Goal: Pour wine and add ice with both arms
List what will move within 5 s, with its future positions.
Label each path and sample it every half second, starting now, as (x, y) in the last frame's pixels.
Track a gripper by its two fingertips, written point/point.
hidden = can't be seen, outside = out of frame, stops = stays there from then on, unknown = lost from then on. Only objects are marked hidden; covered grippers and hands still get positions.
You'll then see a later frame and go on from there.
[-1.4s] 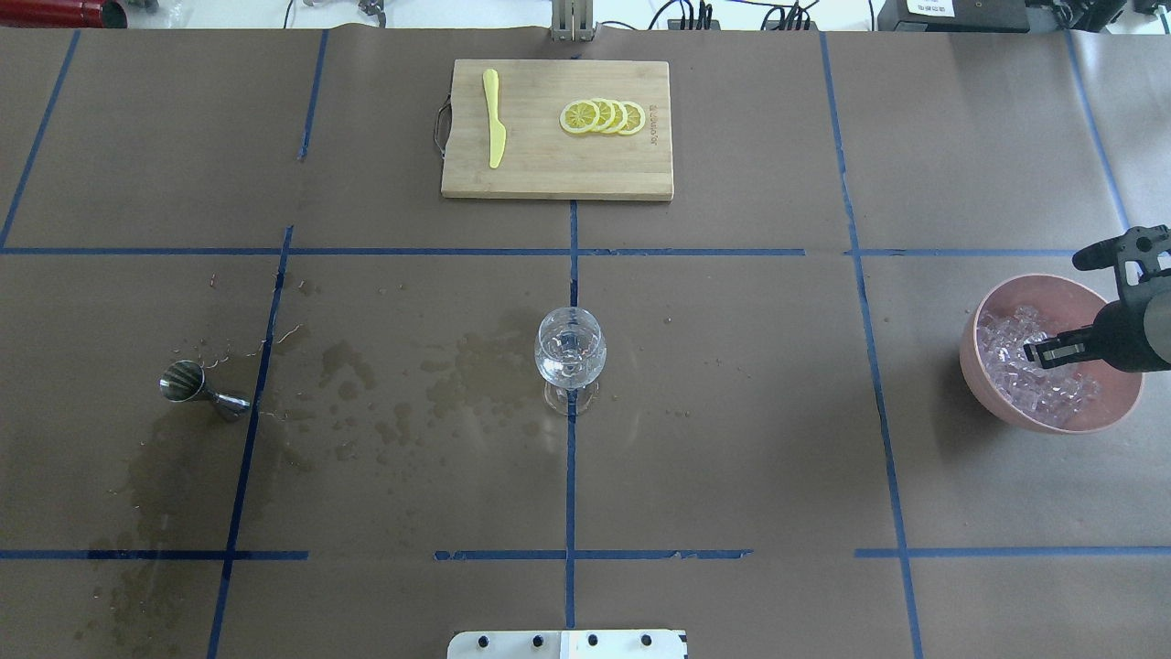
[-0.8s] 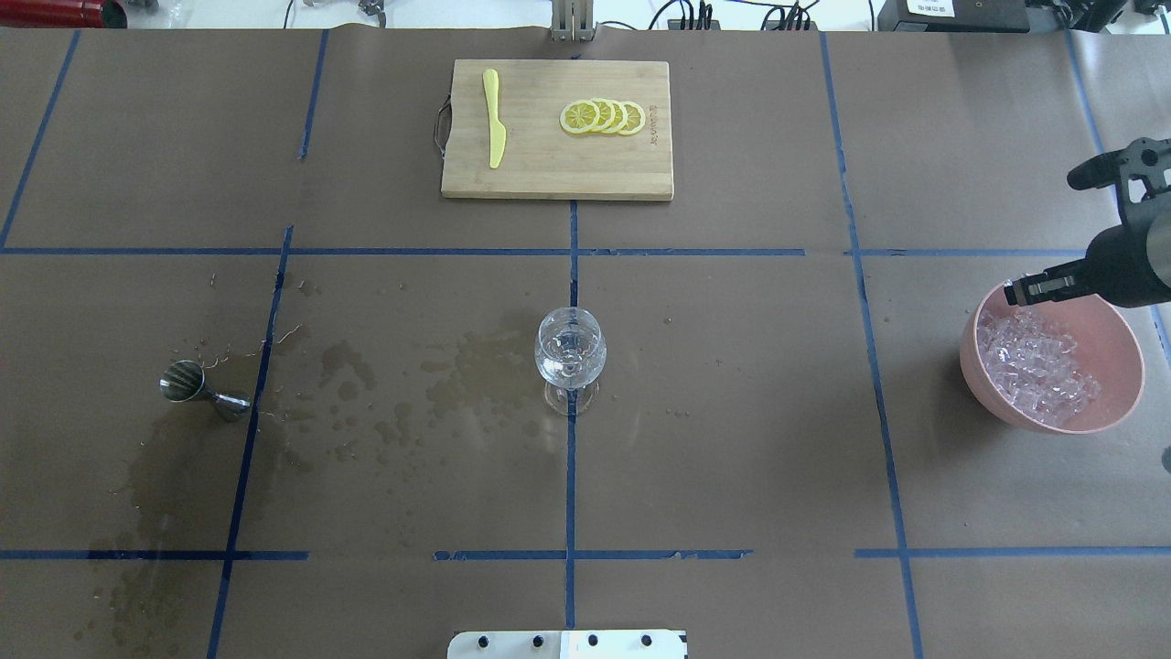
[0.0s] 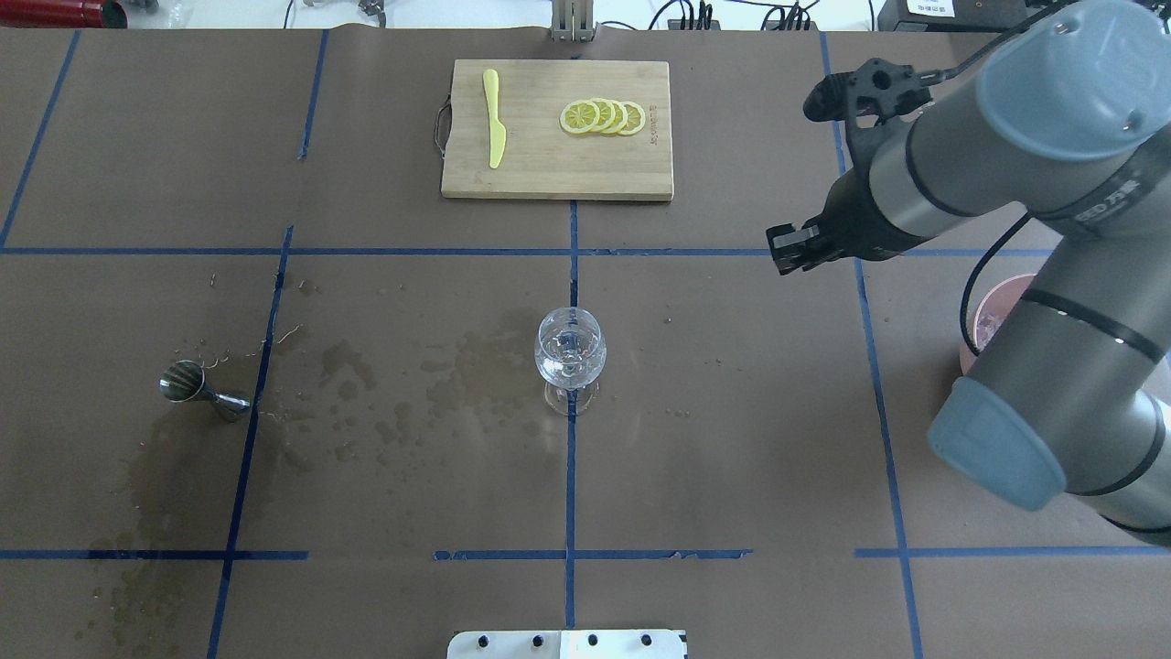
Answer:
clear ice cube: (778, 253) (594, 305) hidden hidden hidden (571, 344) stops
robot's right gripper: (784, 273)/(801, 270) (640, 323)/(658, 322) (558, 337)/(576, 336) (566, 343)/(584, 343) (550, 346)/(599, 344) (547, 331)/(636, 328) (703, 262)/(788, 249) (955, 217)/(1029, 187) outside outside outside

